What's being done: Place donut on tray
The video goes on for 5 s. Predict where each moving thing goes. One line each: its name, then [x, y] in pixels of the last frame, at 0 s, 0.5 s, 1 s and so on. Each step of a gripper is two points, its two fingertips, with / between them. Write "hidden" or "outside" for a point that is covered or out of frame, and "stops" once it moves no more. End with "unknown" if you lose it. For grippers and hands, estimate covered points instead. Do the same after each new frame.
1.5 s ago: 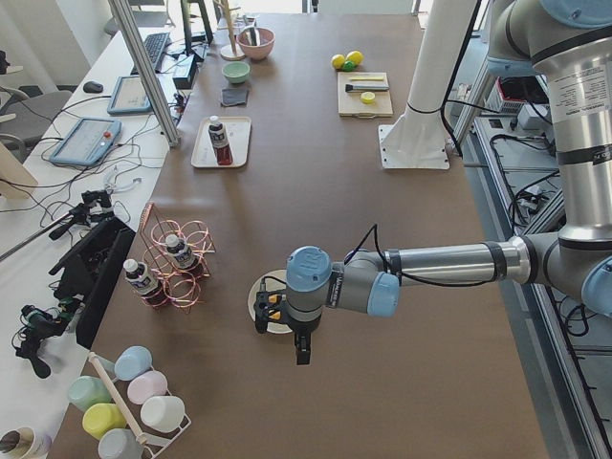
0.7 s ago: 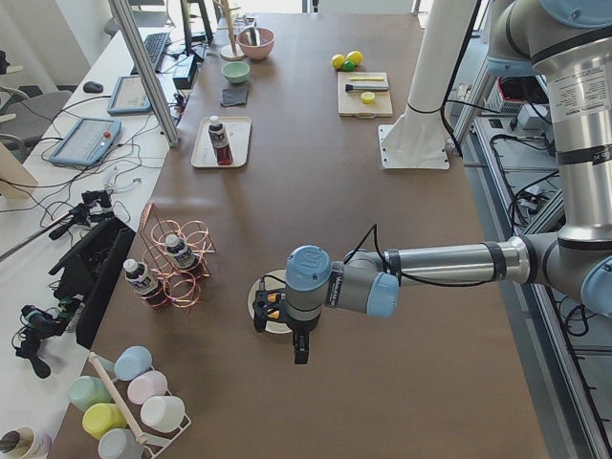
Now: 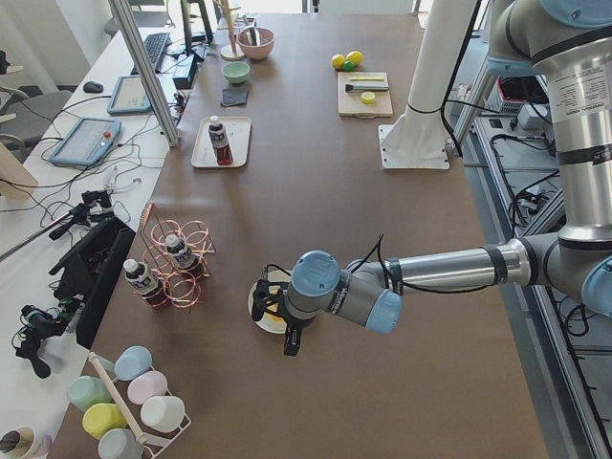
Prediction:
robot's left gripper: [287, 347]/[292, 313] [288, 340]/[294, 306] [265, 323]/[272, 290] [254, 317]/[262, 284] [256, 332]/[264, 300] [262, 352]/[272, 323] [269, 345]/[276, 327] [272, 338]/[277, 323] [272, 337]/[275, 326] [271, 336]/[274, 327] [272, 329]/[272, 328]
robot's right gripper: [313, 14]/[314, 6] [314, 15]/[315, 7] [314, 15]/[315, 7] [314, 18]/[316, 13] stops

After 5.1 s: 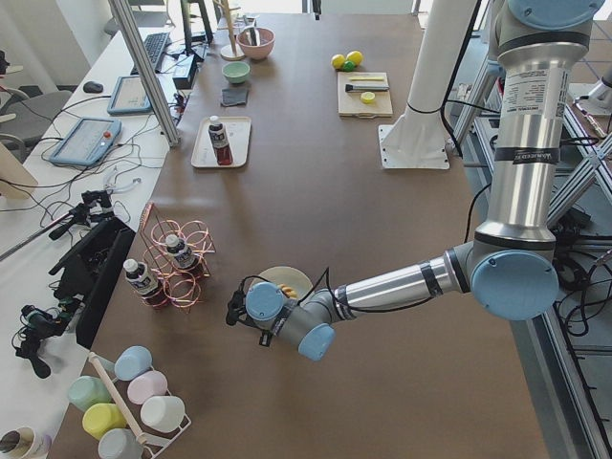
cream round plate: [280, 298] [275, 257] [270, 216] [279, 179] [291, 143] [299, 127] [306, 114] [313, 102] stops
golden donut: [280, 299] hidden hidden hidden [292, 142] [299, 131] [307, 117] [315, 105] stops
robot's left gripper: [272, 328]/[272, 327] [264, 298]/[264, 297] [264, 250]/[264, 250] [275, 206]/[275, 206] [294, 160]/[294, 160] [313, 134]/[313, 134] [319, 123]/[319, 123] [322, 118]/[322, 118] stops
robot's right gripper: [314, 22]/[316, 17] [313, 21]/[314, 16] [307, 15]/[306, 8] [302, 16]/[299, 8] [301, 25]/[297, 19] [298, 45]/[296, 38] [295, 67]/[296, 61] [304, 82]/[308, 77] [313, 92]/[315, 87] stops

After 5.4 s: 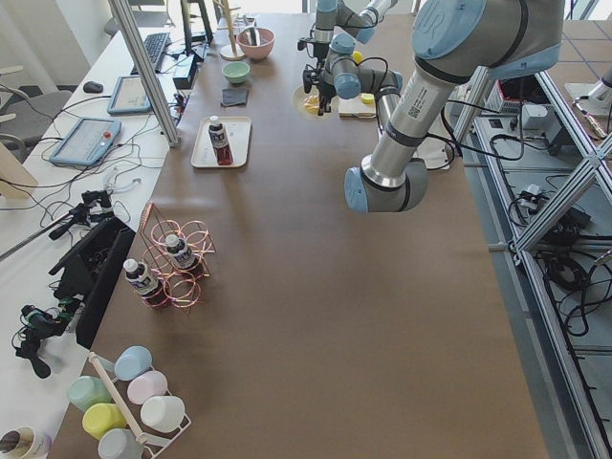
cream round plate: [313, 101] [312, 101] [311, 101] [303, 100] [279, 96] [257, 101] [237, 114] [220, 126] [219, 129] [219, 131] [218, 134]
golden donut: [314, 104] hidden hidden hidden [273, 100] [259, 108] [238, 120] [219, 131] [219, 134] stops
robot's left gripper: [319, 117]/[319, 116] [313, 131]/[313, 117] [308, 137]/[308, 119] [305, 143]/[307, 124] [293, 160]/[297, 141] [282, 185]/[289, 166] [283, 194]/[290, 174] [283, 197]/[290, 176] [283, 196]/[290, 175] [283, 197]/[290, 176] [266, 227]/[278, 204]
robot's right gripper: [316, 90]/[316, 90] [316, 88]/[316, 88] [315, 88]/[316, 88] [311, 86]/[312, 86] [291, 84]/[292, 84] [269, 93]/[269, 93] [245, 114]/[246, 114] [236, 123]/[239, 124] [231, 118]/[246, 120] [246, 92]/[263, 92] [273, 60]/[283, 56]

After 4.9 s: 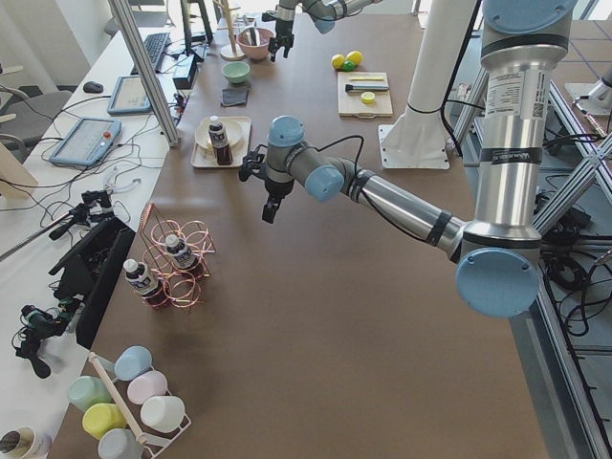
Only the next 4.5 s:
robot's left gripper: [270, 222]/[281, 199] [245, 274]/[262, 248] [249, 336]/[265, 304] [265, 376]/[276, 340] [261, 369]/[265, 331] [262, 363]/[264, 326] stops
robot's right gripper: [270, 63]/[281, 60] [294, 32]/[298, 24] [310, 1]/outside outside stops

